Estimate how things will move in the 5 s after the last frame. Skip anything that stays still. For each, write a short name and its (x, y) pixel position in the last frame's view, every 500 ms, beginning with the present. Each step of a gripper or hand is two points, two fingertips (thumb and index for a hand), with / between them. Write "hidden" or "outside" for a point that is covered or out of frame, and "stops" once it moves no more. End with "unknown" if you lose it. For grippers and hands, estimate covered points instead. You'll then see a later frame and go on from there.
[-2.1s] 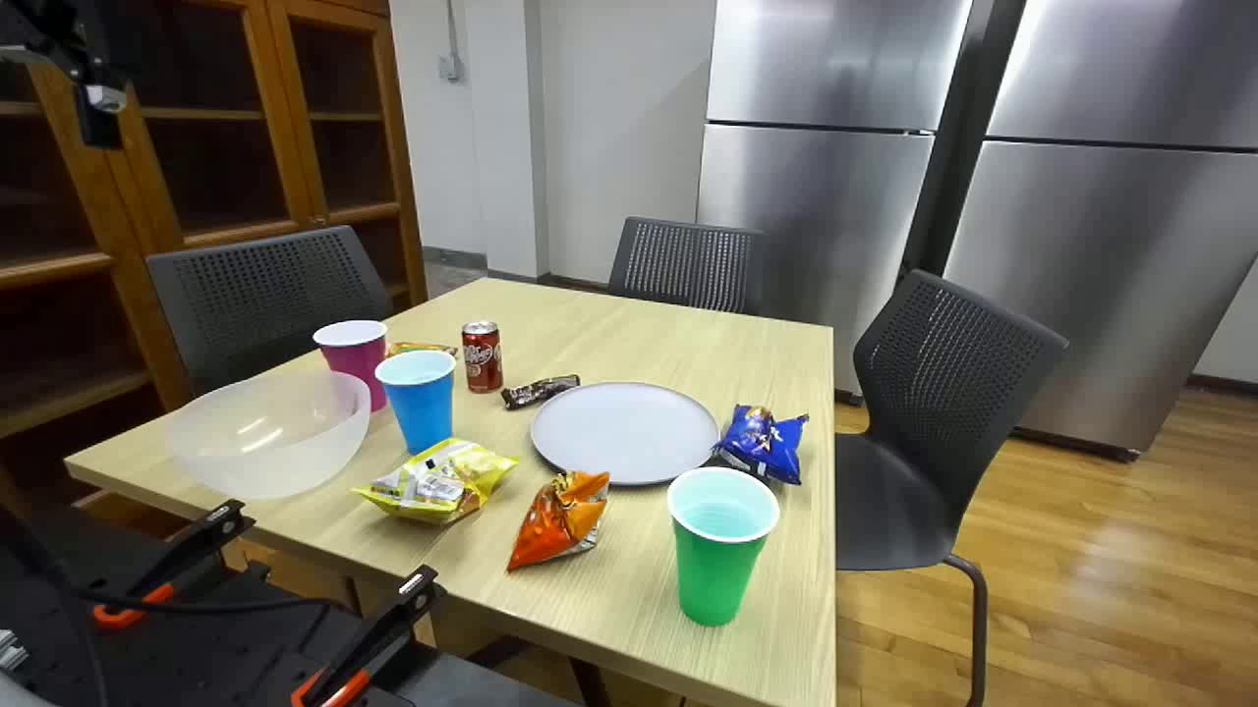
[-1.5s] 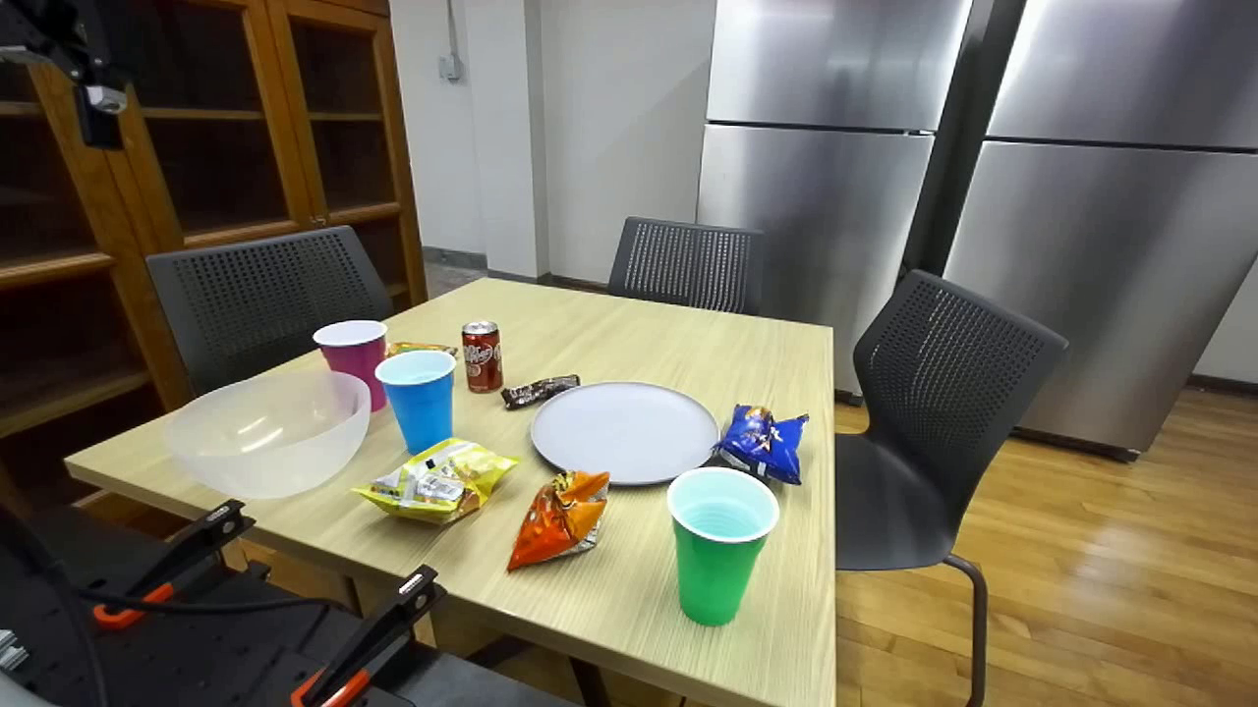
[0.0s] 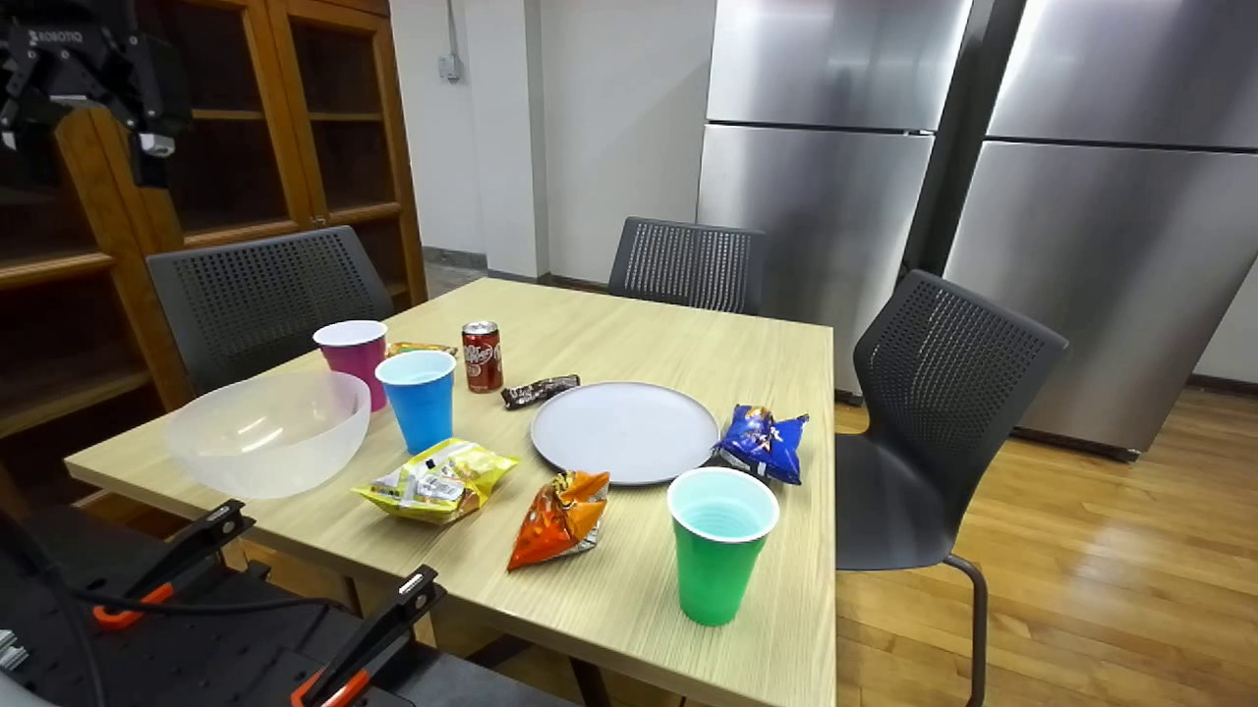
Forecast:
gripper: (158, 186)/(52, 184) (205, 210)/(110, 204) (246, 227)/(160, 219) (269, 233)/(190, 224) (271, 232)/(192, 223) (276, 236)/(199, 227) (326, 254)/(253, 251) (367, 278)/(301, 273) (391, 297)/(327, 291) (405, 309)/(344, 303) (409, 326)/(350, 320)

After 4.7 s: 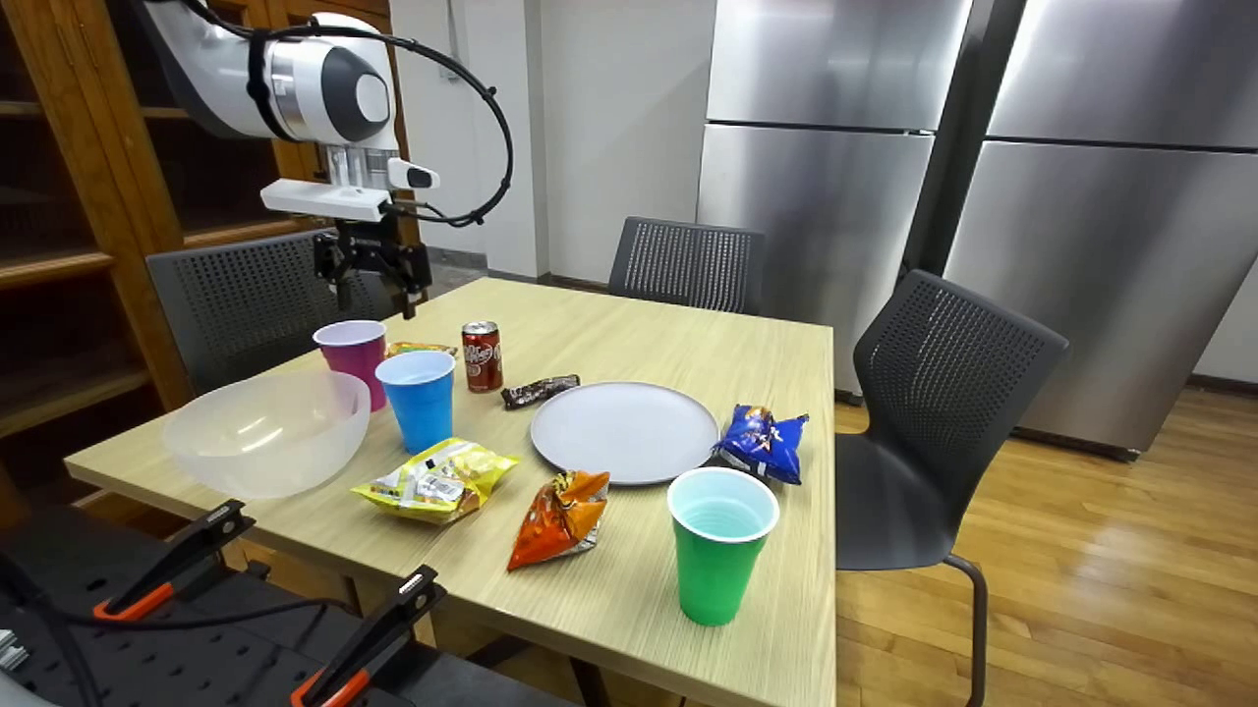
magenta plastic cup: (356, 365) (356, 365) (356, 365) (357, 365) (358, 364) (361, 360) (369, 336) (377, 298) (390, 265) (416, 251) (448, 251)
gripper: (408, 317)/(349, 311) (407, 333)/(348, 327) (407, 342)/(348, 335) (399, 348)/(364, 344) (385, 348)/(382, 347) (387, 342)/(384, 342) (396, 319)/(393, 318) (403, 284)/(400, 284) (416, 251)/(413, 250) (440, 235)/(437, 234) (471, 239)/(468, 238)

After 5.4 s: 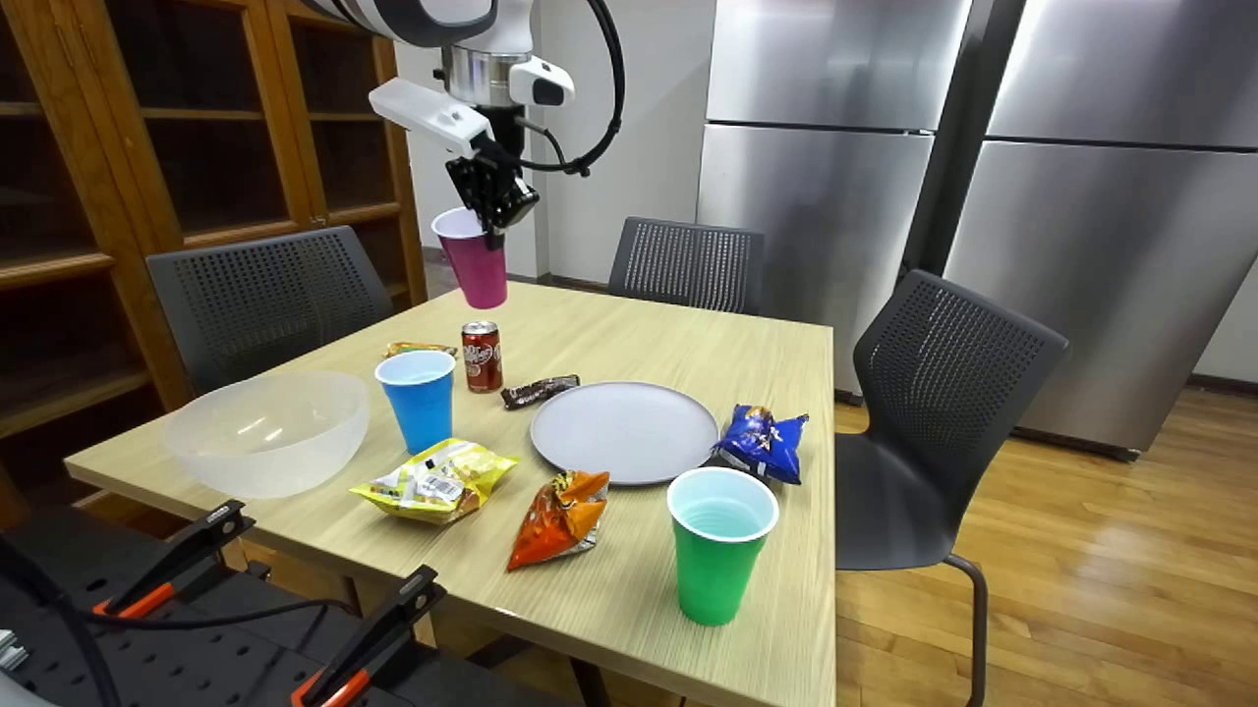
magenta plastic cup: (474, 257) (514, 268) (553, 280) (582, 301) (599, 323) (605, 346) (610, 361) (610, 366) stops
gripper: (495, 248)/(493, 246) (535, 260)/(532, 259) (573, 273)/(571, 271) (600, 295)/(598, 294) (616, 319)/(614, 318) (618, 343)/(617, 341) (623, 358)/(621, 357) (622, 362)/(621, 360) (621, 366)/(620, 364) (623, 372)/(615, 362) (631, 365)/(608, 336)

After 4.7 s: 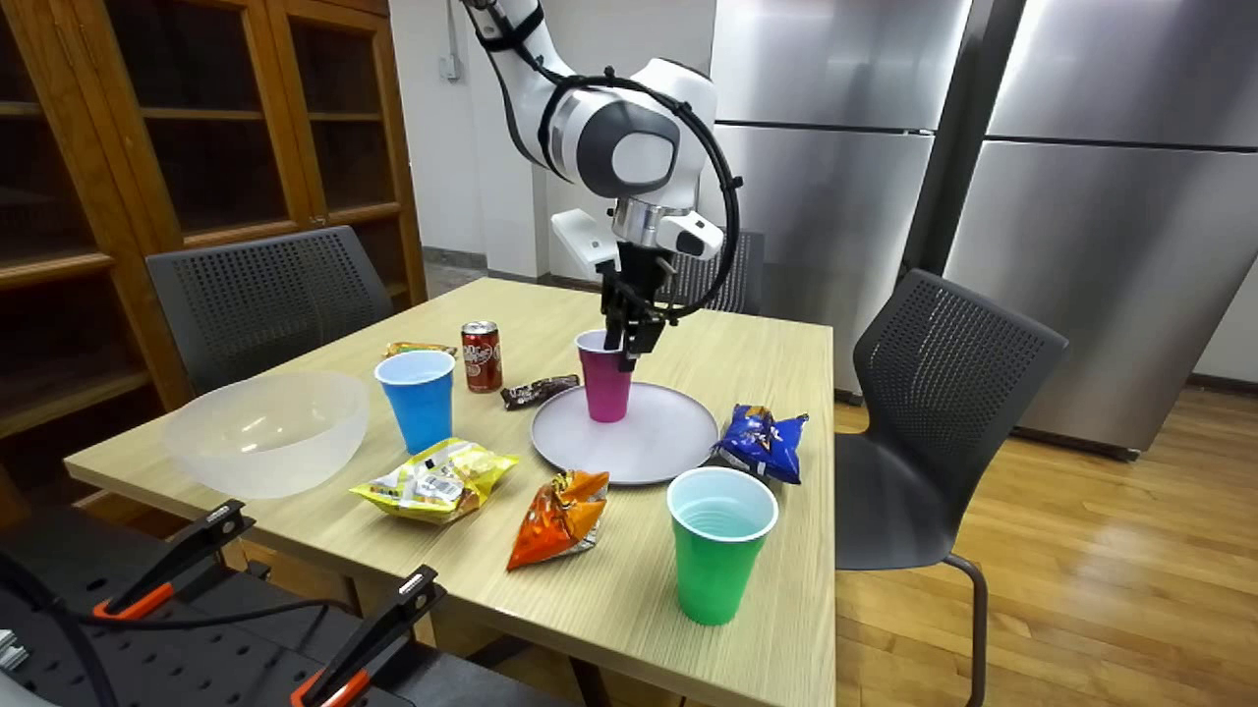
human hand on the left: outside outside outside (425, 108)/(434, 118) (468, 114)/(480, 126) (537, 116)/(548, 129) (587, 131)/(599, 143) outside outside outside outside
human hand on the right: outside outside outside (509, 147)/(515, 153) (533, 153)/(537, 161) outside outside (835, 0)/(851, 2) (842, 1)/(859, 2) (847, 2)/(865, 2) outside
gripper: (626, 372)/(611, 353) (634, 354)/(606, 321) (633, 344)/(606, 308) (645, 354)/(621, 315) (676, 360)/(653, 319) (690, 356)/(667, 315) (689, 358)/(666, 318) (706, 366)/(677, 328) (739, 374)/(705, 337) (763, 378)/(726, 343) (776, 387)/(734, 357)

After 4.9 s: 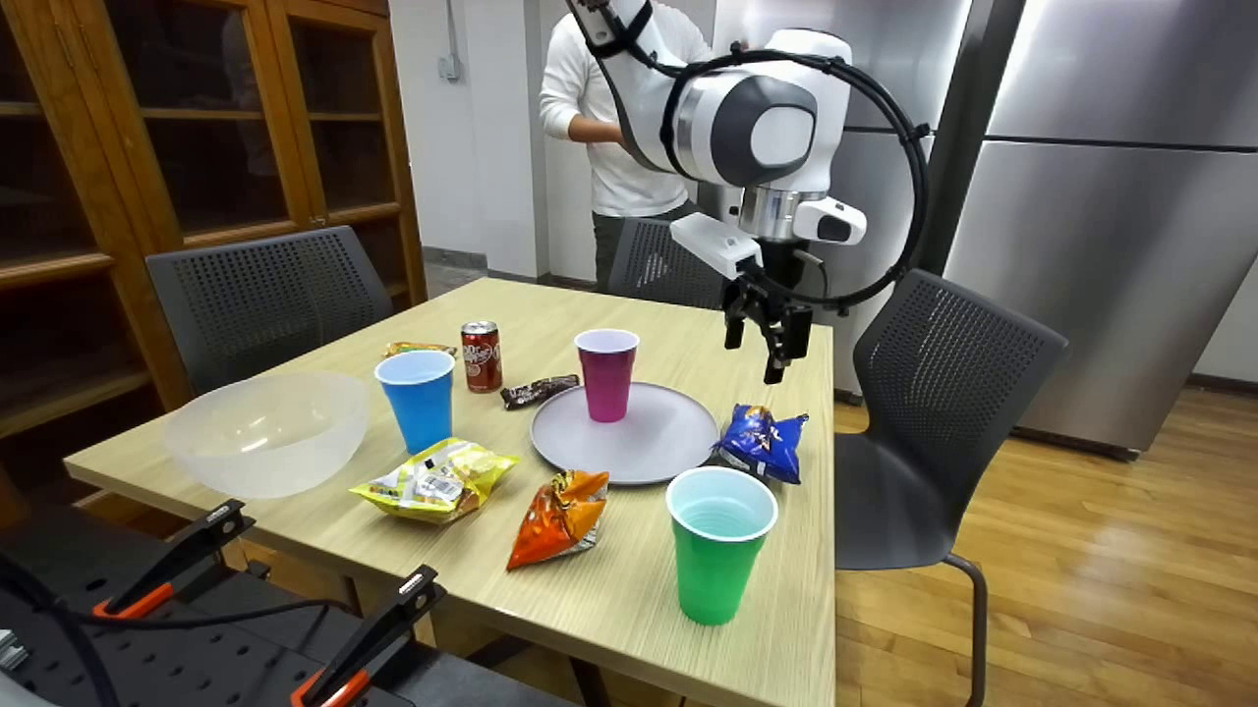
human hand on the left: outside (902, 143)/(916, 163) (1096, 150)/(1107, 171) outside outside outside outside outside outside outside outside
human hand on the right: outside (910, 255)/(918, 265) (1087, 225)/(1093, 236) outside outside outside outside outside outside outside outside
gripper: (773, 384)/(732, 352) (785, 402)/(740, 375) (795, 409)/(747, 383) (792, 415)/(744, 389) (793, 427)/(742, 401) (809, 430)/(748, 411) (821, 438)/(752, 426) (814, 434)/(745, 425) (804, 435)/(745, 428) (786, 439)/(766, 437) (778, 439)/(777, 439)

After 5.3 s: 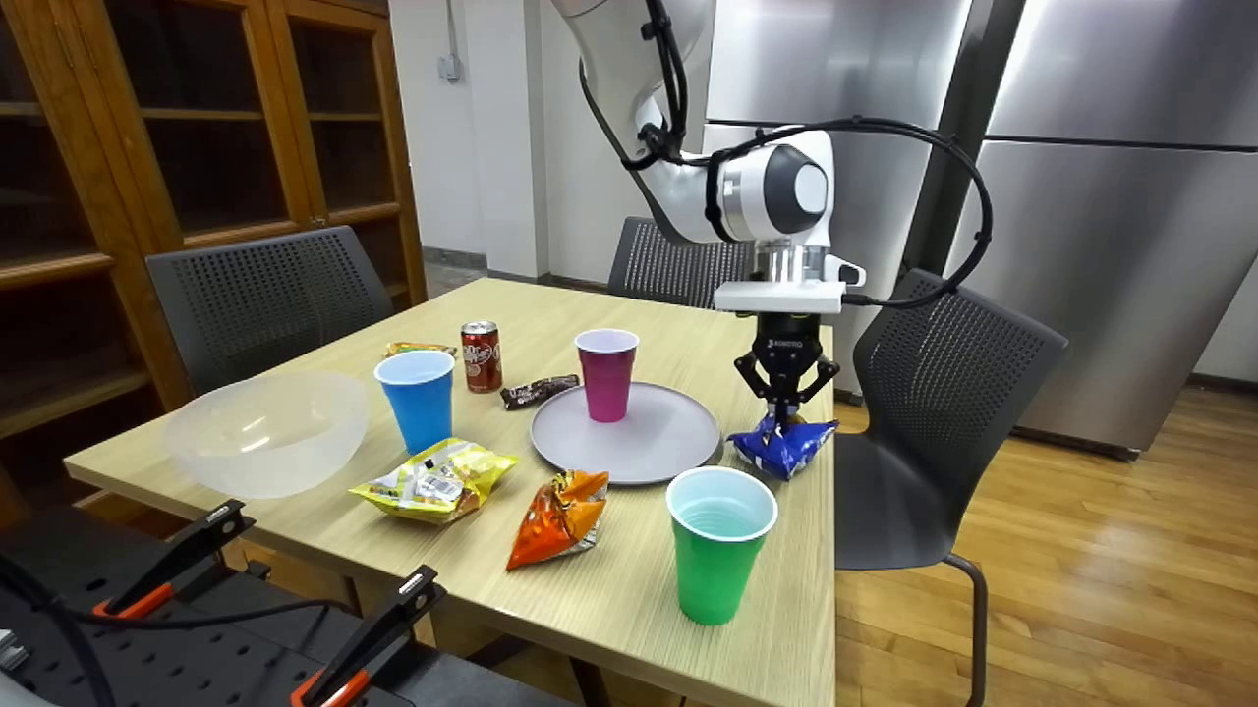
blue snack bag: (780, 444) (798, 416) (793, 383) (776, 352) (742, 322) (691, 304) (628, 298) (566, 298) (511, 309) (422, 302) (356, 324)
gripper: (784, 435)/(783, 435) (801, 406)/(800, 406) (805, 373)/(804, 373) (777, 344)/(777, 344) (741, 311)/(741, 310) (692, 290)/(692, 290) (625, 281)/(624, 281) (563, 281)/(562, 282) (511, 298)/(510, 298) (411, 284)/(411, 284) (340, 303)/(340, 303)

